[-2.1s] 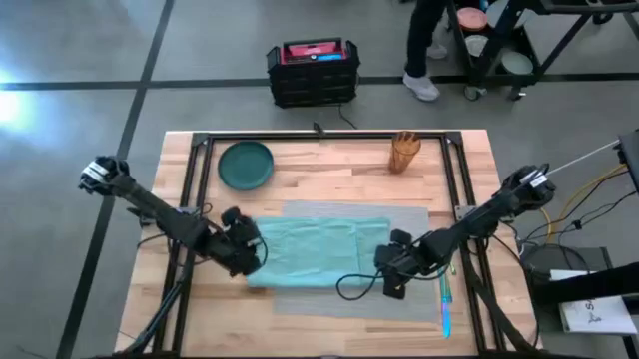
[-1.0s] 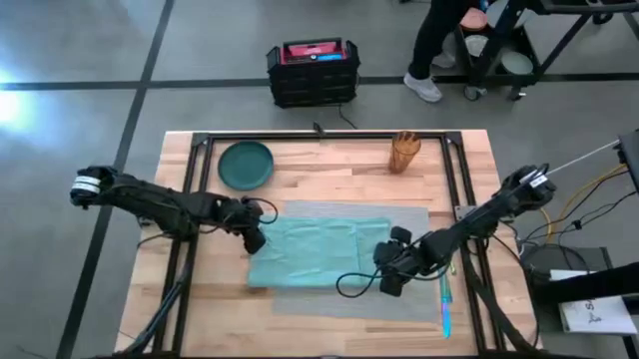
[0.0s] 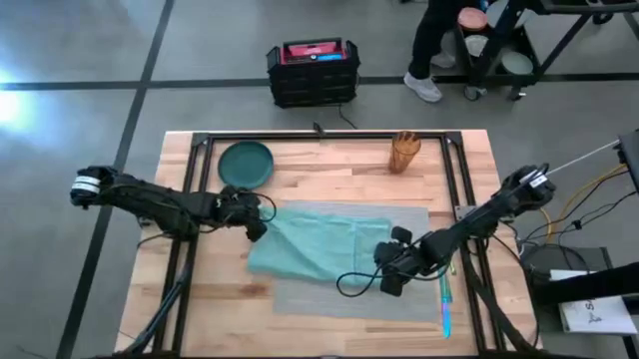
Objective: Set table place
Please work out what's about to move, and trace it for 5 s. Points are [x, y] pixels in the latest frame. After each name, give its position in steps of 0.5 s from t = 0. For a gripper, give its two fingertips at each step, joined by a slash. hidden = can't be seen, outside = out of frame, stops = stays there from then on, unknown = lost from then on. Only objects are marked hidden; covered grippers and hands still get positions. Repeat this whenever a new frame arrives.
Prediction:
left gripper: [264, 212]/[263, 216] [264, 211]/[263, 218] [257, 242]/[254, 254] [252, 263]/[249, 271] [256, 264]/[253, 273] [257, 247]/[253, 260] [260, 238]/[256, 256] [273, 227]/[277, 240] [285, 227]/[287, 244] [278, 251]/[279, 267] [277, 262]/[279, 278]
right gripper: [377, 257]/[379, 269] [377, 257]/[379, 269] [376, 260]/[378, 272] [381, 262]/[382, 273] [381, 260]/[382, 272] [380, 243]/[382, 257] [377, 236]/[380, 253] [370, 235]/[372, 252] [364, 240]/[366, 257] [375, 259]/[377, 276] [384, 271]/[386, 287]

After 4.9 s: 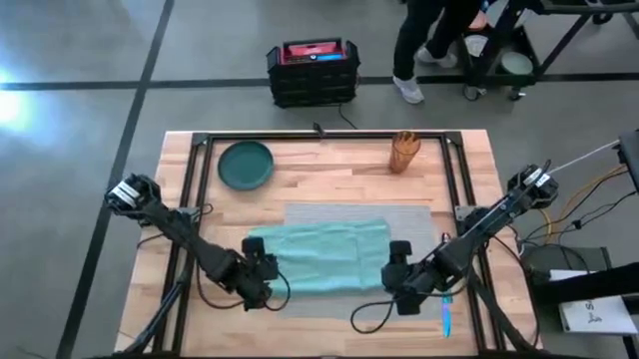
mint green cloth napkin: [321, 258] [321, 258] [321, 258] [321, 258] [321, 258] [321, 259] [321, 259] [321, 259] [323, 258] [325, 270] [325, 271]
left gripper: [277, 262]/[279, 278] [277, 263]/[279, 279] [274, 267]/[276, 282] [267, 278]/[268, 289] [264, 283]/[265, 291] [264, 285]/[265, 290] [264, 286]/[265, 290] [264, 286]/[265, 290] [264, 284]/[265, 288] [260, 294]/[261, 298] [260, 287]/[261, 291]
right gripper: [383, 271]/[385, 287] [385, 271]/[387, 287] [386, 272]/[388, 287] [386, 273]/[388, 287] [385, 274]/[387, 288] [385, 278]/[387, 288] [385, 282]/[386, 287] [384, 283]/[385, 287] [388, 279]/[389, 283] [393, 288]/[394, 292] [390, 277]/[391, 281]

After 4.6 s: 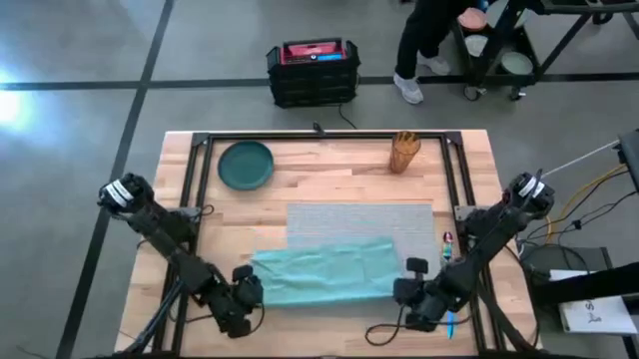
mint green cloth napkin: [326, 273] [325, 270] [324, 267] [323, 264] [323, 263] [323, 263] [323, 261] [322, 260] [320, 259] [316, 261] [313, 263]
left gripper: [260, 297]/[261, 301] [260, 285]/[261, 289] [260, 272]/[261, 276] [261, 261]/[262, 265] [261, 260]/[262, 264] [261, 259]/[262, 264] [255, 250]/[255, 262] [273, 256]/[275, 272] [263, 258]/[262, 271] [272, 269]/[273, 280] [260, 273]/[259, 284]
right gripper: [394, 290]/[395, 294] [389, 274]/[390, 278] [383, 257]/[384, 261] [378, 246]/[379, 250] [377, 246]/[378, 250] [376, 244]/[378, 250] [378, 236]/[382, 248] [358, 242]/[360, 256] [364, 244]/[366, 258] [343, 251]/[343, 266] [357, 252]/[358, 266]

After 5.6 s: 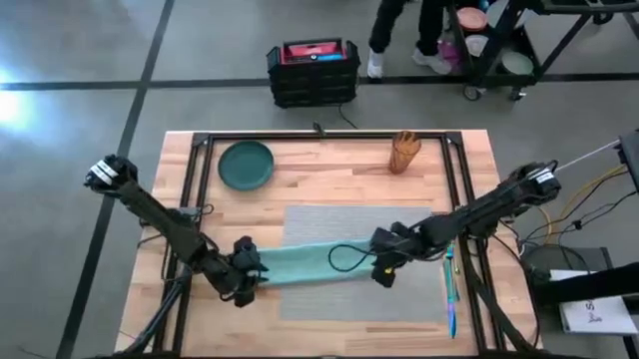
left gripper: [269, 269]/[270, 280] [274, 269]/[275, 279] [279, 268]/[280, 277] [282, 262]/[283, 271] [289, 257]/[290, 267] [294, 264]/[294, 274] stops

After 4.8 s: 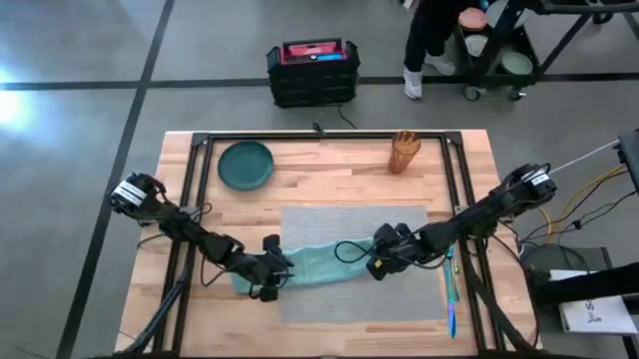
right gripper: [369, 252]/[372, 258] [369, 252]/[372, 259] [370, 252]/[373, 259] [371, 252]/[374, 260] [372, 252]/[375, 261] [375, 249]/[380, 260] [385, 241]/[390, 255] [375, 248]/[381, 261] [366, 255]/[371, 268] stops

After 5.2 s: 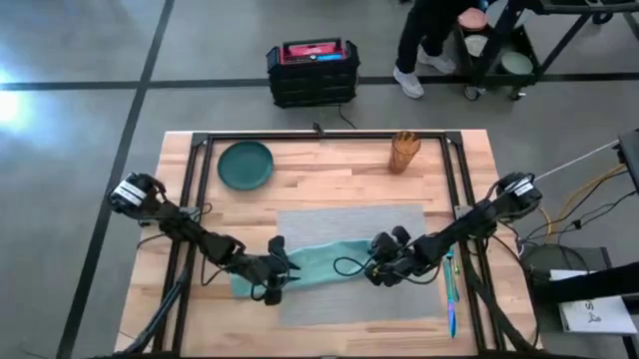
mint green cloth napkin: [306, 265] [327, 259] [330, 259] [332, 259] [331, 259] [330, 259] [329, 259] [329, 258] [327, 258] [324, 258] [312, 259]
left gripper: [301, 268]/[301, 278] [313, 262]/[315, 272] [319, 261]/[321, 271] [326, 260]/[327, 270] stops
right gripper: [368, 258]/[371, 264] [384, 250]/[387, 256] [385, 250]/[388, 257] [385, 250]/[388, 257] [383, 252]/[387, 259] [381, 253]/[385, 261] [379, 254]/[383, 262] [380, 253]/[383, 258] [374, 249]/[377, 254] [366, 244]/[368, 248] [342, 242]/[343, 246]

